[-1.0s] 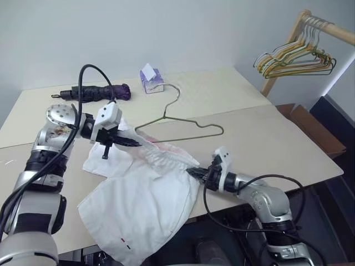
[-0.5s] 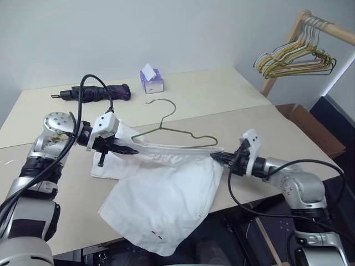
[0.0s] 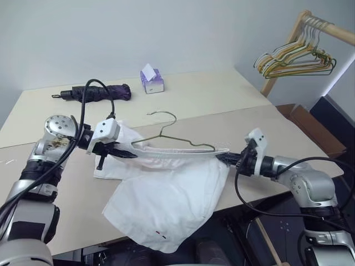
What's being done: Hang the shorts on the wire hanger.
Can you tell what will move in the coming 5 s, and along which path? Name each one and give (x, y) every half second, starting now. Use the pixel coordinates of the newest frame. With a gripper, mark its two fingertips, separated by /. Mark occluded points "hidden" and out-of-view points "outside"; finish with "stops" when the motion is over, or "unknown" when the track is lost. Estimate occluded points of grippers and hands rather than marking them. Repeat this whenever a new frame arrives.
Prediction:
white shorts: (163, 187) (167, 184) (172, 181) (177, 178) (176, 178) (176, 179) (181, 179) (191, 171) (260, 140) (299, 130) (310, 149)
olive green wire hanger: (171, 140) (172, 140) (173, 136) (174, 131) (175, 132) (179, 129) (195, 124) (229, 124) (317, 104) hidden hidden
left gripper: (138, 156)/(136, 154) (140, 154)/(138, 151) (144, 150)/(142, 147) (148, 146)/(146, 143) (148, 146)/(146, 143) (148, 146)/(147, 140) (150, 138)/(150, 117) (161, 85)/(150, 65) (192, 92)/(180, 72) (193, 95)/(179, 74) (192, 98)/(179, 76)
right gripper: (215, 156)/(217, 154) (213, 155)/(216, 148) (210, 154)/(214, 140) (207, 153)/(213, 132) (203, 149)/(208, 133) (205, 148)/(207, 144) (219, 158)/(221, 155) (237, 162)/(240, 160) (293, 136)/(295, 134) (334, 111)/(336, 108) (344, 124)/(346, 122)

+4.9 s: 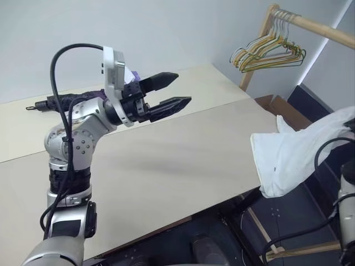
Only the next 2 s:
white shorts: (310, 148) (313, 153) (316, 158) stops
left gripper: (192, 98)/(179, 75) (191, 99)/(178, 76) (191, 101)/(178, 77) (183, 124)/(172, 101) (171, 149)/(160, 128)
right gripper: (344, 124)/(346, 122) outside outside outside (223, 119)/(244, 106)

